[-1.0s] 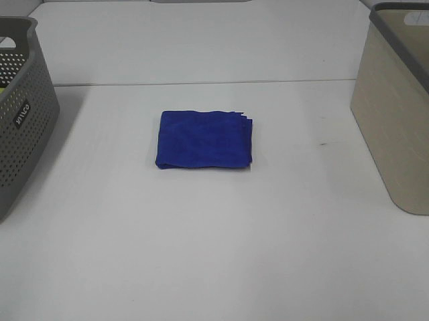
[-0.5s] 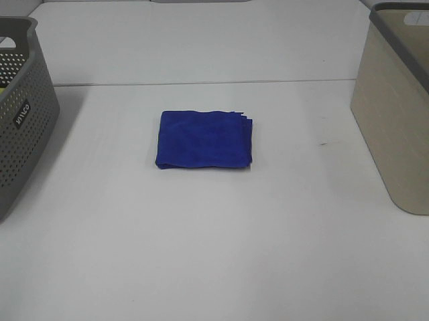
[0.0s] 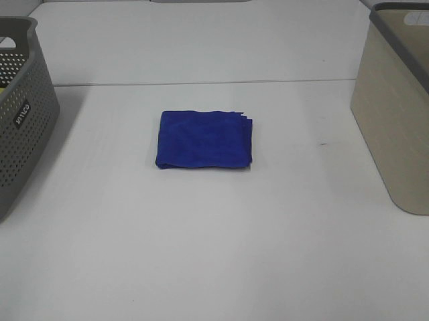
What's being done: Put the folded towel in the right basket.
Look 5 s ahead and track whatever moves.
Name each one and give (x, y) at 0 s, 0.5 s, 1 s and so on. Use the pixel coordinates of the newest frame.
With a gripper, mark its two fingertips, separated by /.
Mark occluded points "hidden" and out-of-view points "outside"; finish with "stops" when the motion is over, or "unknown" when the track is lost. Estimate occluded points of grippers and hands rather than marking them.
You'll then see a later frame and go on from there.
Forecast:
black robot gripper: outside outside outside outside outside outside outside (373, 36)/(404, 48) (243, 70)/(294, 88) (229, 110)/(273, 125) (226, 129)/(264, 142)

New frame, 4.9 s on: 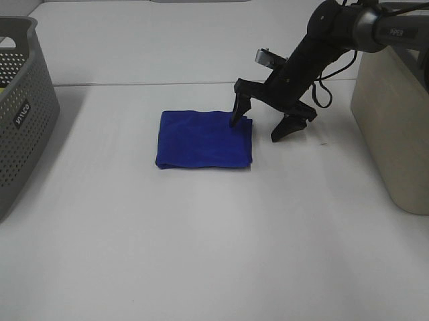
folded blue towel: (204, 140) (170, 142) (163, 142) hidden hidden (427, 65) hidden hidden hidden hidden hidden
black robot gripper: (232, 126)/(273, 141) (191, 145)/(202, 149) (183, 148)/(188, 150) outside outside outside outside outside outside outside outside

